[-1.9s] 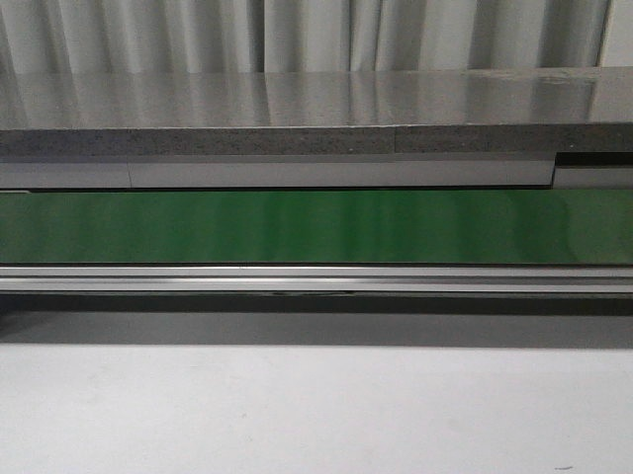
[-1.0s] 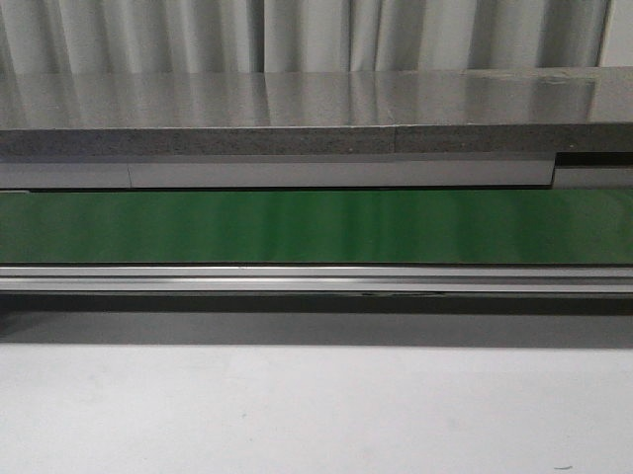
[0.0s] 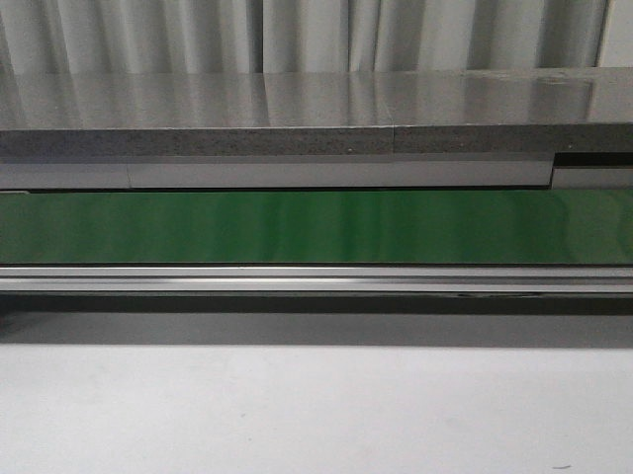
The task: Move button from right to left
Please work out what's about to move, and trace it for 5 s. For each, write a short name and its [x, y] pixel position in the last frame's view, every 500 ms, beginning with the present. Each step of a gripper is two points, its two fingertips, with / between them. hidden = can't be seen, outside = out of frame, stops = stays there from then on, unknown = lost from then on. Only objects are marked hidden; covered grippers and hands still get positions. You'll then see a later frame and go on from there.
black push button with yellow cap: hidden hidden hidden [628, 192] [614, 198] [588, 205] [547, 205] [503, 205] [461, 205] [418, 205] [373, 206]

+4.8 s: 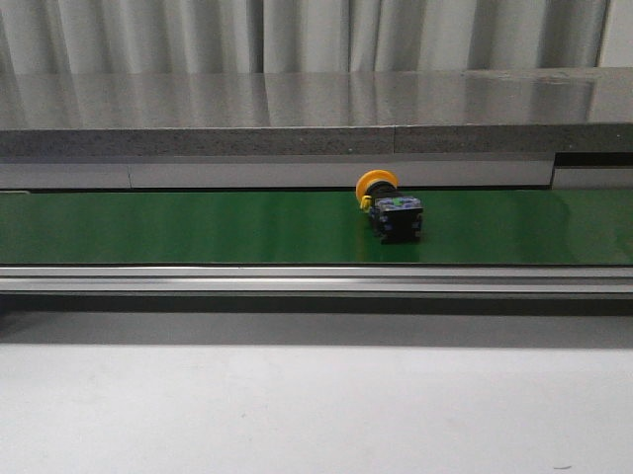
black push button with yellow cap: [390, 205] [347, 206] [304, 206] [261, 206] [219, 206] [178, 206] [137, 206] [102, 206] [60, 182] hidden hidden
black gripper: outside outside outside outside outside outside [21, 165]/[125, 157] [52, 206]/[131, 205] [30, 195]/[77, 193] outside outside

